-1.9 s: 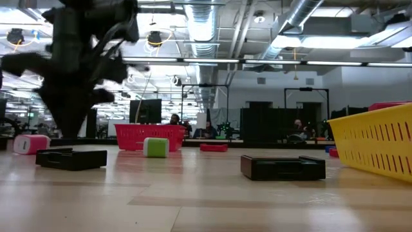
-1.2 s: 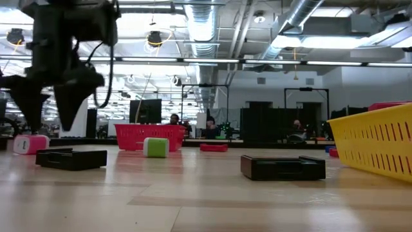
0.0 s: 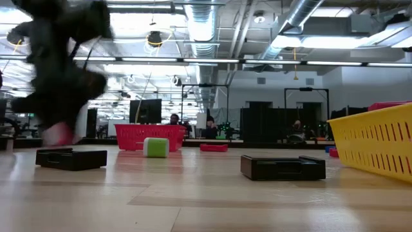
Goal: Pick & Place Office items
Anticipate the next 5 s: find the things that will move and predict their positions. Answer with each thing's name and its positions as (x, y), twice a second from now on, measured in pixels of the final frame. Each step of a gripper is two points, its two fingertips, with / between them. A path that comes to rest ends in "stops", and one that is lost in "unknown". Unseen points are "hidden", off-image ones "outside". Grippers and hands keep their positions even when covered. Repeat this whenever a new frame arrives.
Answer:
pink and white charger: (60, 135) (168, 23) (278, 36) (332, 27) (337, 39) (333, 50) hidden hidden hidden hidden hidden
robot's left gripper: (64, 143)/(74, 139) (182, 13)/outside (290, 45)/(296, 23) (352, 33)/(366, 7) (356, 44)/(370, 20) (340, 53)/(350, 35) outside outside outside outside outside

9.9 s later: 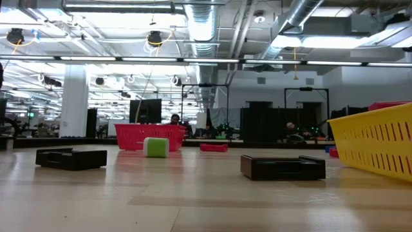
robot's left gripper: outside outside outside outside outside outside outside outside (132, 28)/(130, 7) (145, 101)/(133, 95) (161, 135)/(154, 136)
robot's right gripper: outside outside outside outside outside outside outside (348, 39)/(373, 52) outside outside outside

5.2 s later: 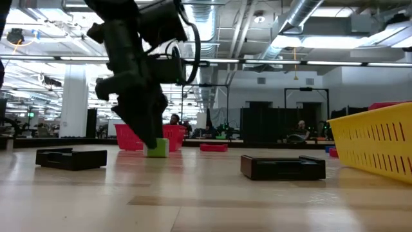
green and white charger: (156, 148) (192, 92) (229, 37) (282, 5) (346, 22) (384, 41) (397, 38) (399, 24) hidden hidden hidden
robot's left gripper: (161, 146)/(154, 148) (167, 148)/(165, 149) (227, 28)/(227, 10) (294, 6)/outside (355, 17)/outside (403, 43)/outside (398, 57)/outside outside outside (270, 73)/(273, 56) (83, 74)/(61, 42)

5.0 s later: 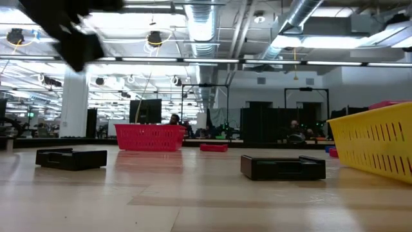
robot's left gripper: (83, 74)/(61, 42) outside outside outside (19, 139)/(19, 139) outside outside outside (102, 99)/(60, 96) (283, 21)/(281, 5) (359, 32)/(369, 16)

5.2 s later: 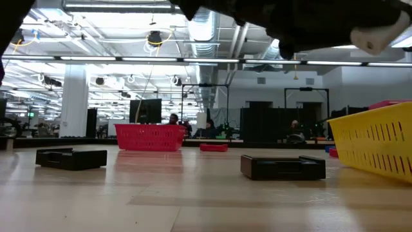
white charger: (380, 32) (393, 49) hidden hidden hidden hidden hidden hidden hidden hidden hidden
black plastic holder: (71, 159) (71, 159) (71, 159) (71, 159) (71, 159) (71, 159) (79, 154) (86, 150) (109, 146) (153, 104) (155, 90)
robot's left gripper: (380, 34)/(393, 19) (399, 46)/outside (398, 43)/outside (306, 75)/(317, 67) (204, 93)/(207, 85) (110, 50)/(86, 26) (93, 120)/(43, 114) (108, 159)/(64, 168) (124, 155)/(112, 158) (190, 96)/(191, 95) (148, 97)/(150, 96)

